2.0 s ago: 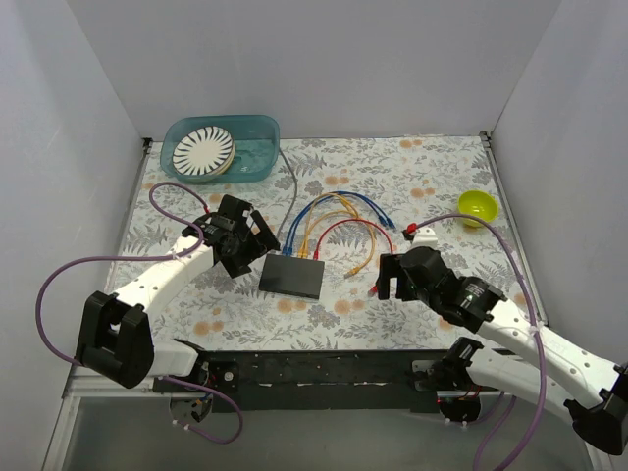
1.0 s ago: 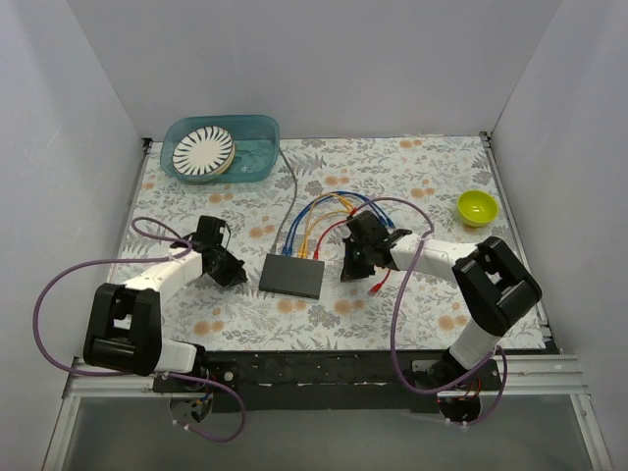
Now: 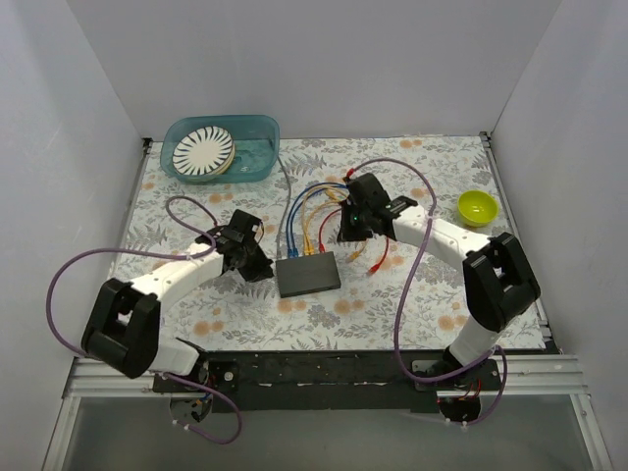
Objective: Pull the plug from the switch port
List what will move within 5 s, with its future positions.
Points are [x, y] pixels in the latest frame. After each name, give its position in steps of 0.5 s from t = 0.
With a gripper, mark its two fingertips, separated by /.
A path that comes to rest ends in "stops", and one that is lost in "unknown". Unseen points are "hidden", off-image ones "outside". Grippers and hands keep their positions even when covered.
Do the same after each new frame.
black network switch: [308, 274] [308, 274] [309, 272] [311, 269] [313, 266] [313, 266] [313, 266] [321, 243] [330, 223] [328, 223] [318, 222]
red ethernet cable: [358, 234] [358, 234] [359, 256] [359, 291] [360, 326] [360, 327] [360, 327] [318, 320] [272, 258] [270, 257] [261, 255]
grey ethernet cable: [283, 198] [283, 198] [312, 205] [358, 216] [403, 227] [404, 228] [404, 228] [403, 278] [399, 297] [397, 296] [384, 292]
yellow ethernet cable: [338, 219] [338, 219] [345, 240] [357, 272] [369, 303] [369, 304] [369, 304] [341, 308] [297, 281] [296, 280] [285, 279]
yellow ethernet cable: [327, 211] [327, 211] [340, 232] [361, 263] [381, 295] [382, 295] [382, 295] [368, 301] [285, 269] [283, 269] [274, 267]
blue ethernet cable: [328, 206] [328, 206] [345, 227] [370, 259] [396, 292] [396, 292] [396, 292] [387, 312] [363, 319] [362, 319] [355, 319]
blue ethernet cable: [330, 209] [330, 209] [345, 230] [369, 263] [392, 296] [392, 296] [392, 296] [385, 307] [377, 305] [376, 305] [368, 302]
robot's left gripper: [270, 275]/[272, 274] [289, 296]/[291, 295] [293, 311]/[295, 310] [292, 296]/[294, 295] [283, 254]/[286, 252] [303, 304]/[305, 303] [322, 313]/[323, 312] [316, 282]/[317, 281] [297, 242]/[298, 241] [268, 249]/[271, 246] [267, 258]/[271, 255]
robot's right gripper: [338, 240]/[338, 240] [326, 241]/[326, 241] [332, 262]/[332, 262] [333, 287]/[333, 287] [335, 254]/[335, 254] [357, 225]/[357, 225] [359, 242]/[359, 242] [365, 264]/[365, 264] [354, 272]/[354, 272] [370, 279]/[370, 279] [330, 270]/[330, 270]

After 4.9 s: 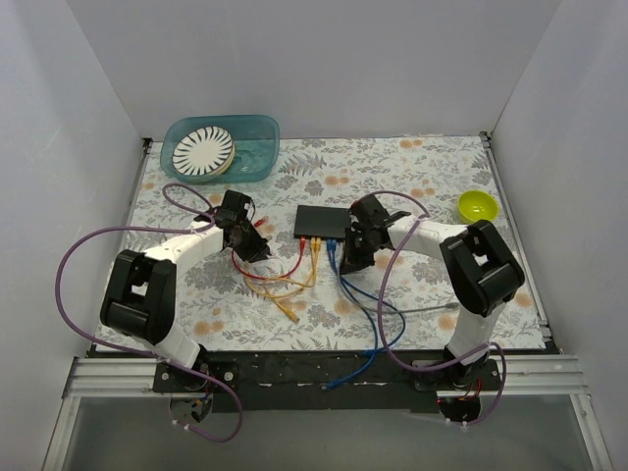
black network switch: [322, 223] [305, 220] [305, 220] [305, 220] [305, 220] [305, 220] [305, 220] [312, 237] [322, 260] stops
red ethernet cable: [264, 255] [248, 252] [248, 252] [248, 252] [248, 252] [248, 252] [248, 252] [254, 267] [261, 290] [261, 295] [261, 295]
grey ethernet cable: [388, 293] [371, 285] [371, 285] [371, 285] [371, 285] [371, 285] [371, 285] [379, 303] [389, 334] [389, 342] [389, 342]
yellow ethernet cable: [289, 280] [269, 275] [269, 275] [270, 276] [270, 276] [270, 276] [270, 276] [274, 293] [282, 318] stops
yellow ethernet cable: [277, 269] [262, 261] [262, 261] [262, 261] [262, 261] [262, 261] [262, 261] [267, 279] [274, 305] [276, 310] [276, 310]
blue ethernet cable: [357, 319] [348, 320] [348, 320] [348, 320] [348, 320] [348, 320] [348, 320] [353, 340] [361, 367] stops
blue ethernet cable: [371, 303] [359, 299] [359, 299] [359, 299] [359, 299] [359, 299] [359, 299] [366, 312] [376, 328] stops
robot's left gripper: [267, 257]/[270, 254] [264, 250]/[269, 246] [249, 252]/[269, 226] [262, 250]/[275, 230] [267, 249]/[277, 231] [273, 248]/[281, 231] [274, 248]/[282, 233] [286, 254]/[294, 242] [294, 287]/[305, 276] [284, 284]/[295, 271] [289, 289]/[296, 275]
robot's right gripper: [340, 272]/[340, 272] [341, 251]/[341, 251] [322, 223]/[334, 228] [303, 201]/[312, 204] [294, 215]/[297, 217] [298, 219]/[300, 220] [314, 180]/[315, 181] [313, 215]/[314, 216] [326, 245]/[326, 246] [314, 235]/[315, 235] [312, 271]/[312, 271]

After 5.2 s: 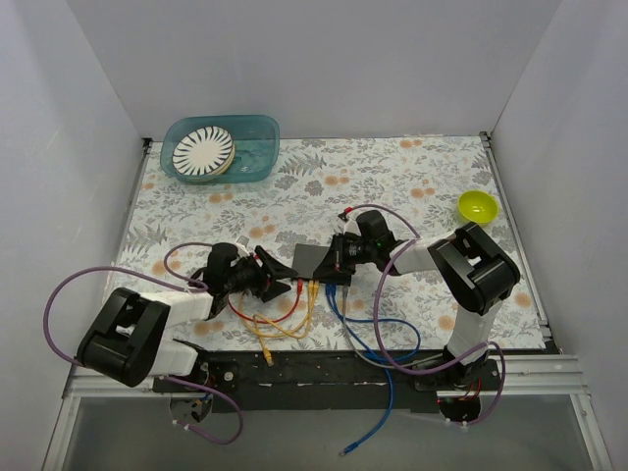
robot's left gripper: [291, 287]/[298, 273] [291, 286]/[298, 274] [298, 280]/[302, 272] [295, 280]/[300, 273] [298, 280]/[303, 275] [300, 279]/[304, 275] stops

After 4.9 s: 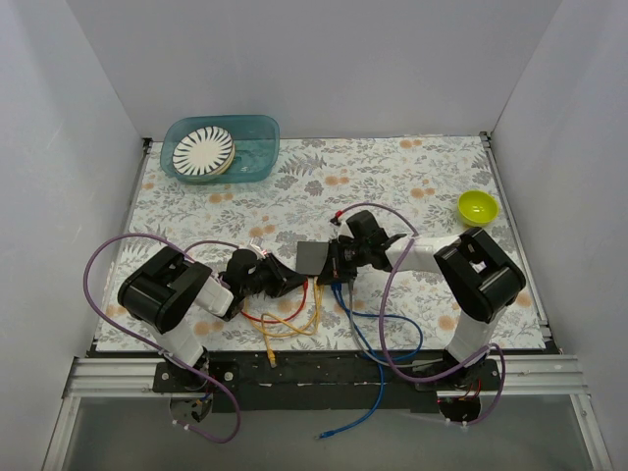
black network switch: [326, 260] [323, 258] [316, 251] [318, 250] [318, 250] [318, 250] [318, 258] stops
red ethernet cable: [268, 295] [266, 295] [262, 305] [214, 281] [213, 285] [218, 290] stops
blue ethernet cable: [357, 364] [356, 362] [351, 354] [350, 350] [350, 350] [350, 350] [349, 356] stops
robot's left gripper: [304, 281]/[306, 279] [302, 281]/[304, 279] [296, 296]/[299, 294] [247, 266]/[249, 263] [236, 258]/[251, 232] [291, 279]/[298, 271] [287, 241]/[310, 219] [313, 249]/[325, 236] [323, 256]/[334, 245] [323, 261]/[333, 251] [320, 266]/[330, 256]
robot's right gripper: [318, 281]/[318, 281] [315, 280]/[315, 280] [309, 272]/[309, 272] [322, 262]/[322, 262] [330, 234]/[330, 234] [335, 230]/[335, 230] [352, 232]/[366, 237] [357, 281]/[366, 285] [352, 282]/[358, 286] [346, 278]/[351, 282] [342, 274]/[346, 277]

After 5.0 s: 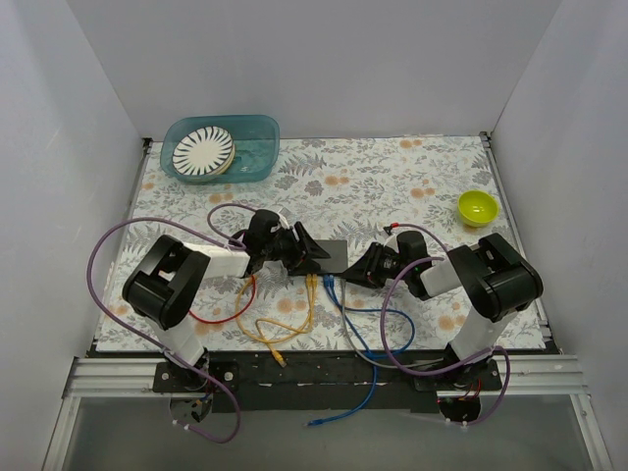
robot's left gripper: [320, 266]/[329, 256] [319, 269]/[328, 258] [329, 282]/[339, 272] [336, 276]/[344, 265] [335, 273]/[343, 262] [326, 258]/[340, 244] [305, 260]/[319, 244] [306, 263]/[318, 249] stops
robot's right gripper: [342, 274]/[346, 277] [342, 274]/[344, 276] [342, 276]/[344, 277] [344, 280]/[345, 280] [363, 283]/[364, 284] [368, 271]/[379, 274] [332, 283]/[341, 283] [328, 277]/[335, 279] [336, 273]/[342, 275] [344, 297]/[352, 296] [343, 300]/[352, 298]

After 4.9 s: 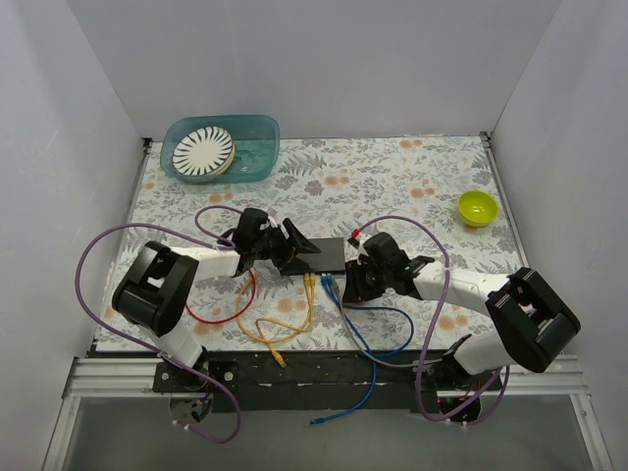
grey ethernet cable: [384, 342] [384, 342] [384, 342] [399, 328] [435, 324] [452, 326] [455, 333] [457, 339] stops
blue ethernet cable: [374, 320] [374, 320] [374, 320] [377, 320] [359, 336] [350, 343] [348, 344] stops
robot's left gripper: [308, 265]/[320, 251] [308, 266]/[320, 251] [309, 265]/[320, 251] [309, 265]/[320, 251] [310, 264]/[321, 249] [310, 264]/[322, 249] [312, 265]/[323, 251] [312, 267]/[323, 253] [312, 269]/[323, 254] [311, 270]/[322, 256] [310, 278]/[321, 264]
robot's right gripper: [343, 300]/[352, 298] [339, 299]/[351, 295] [340, 305]/[344, 303] [367, 271]/[367, 271] [434, 266]/[436, 267] [366, 245]/[390, 248] [330, 283]/[340, 284] [324, 276]/[333, 279] [329, 275]/[333, 278] [330, 273]/[334, 277] [330, 268]/[333, 273]

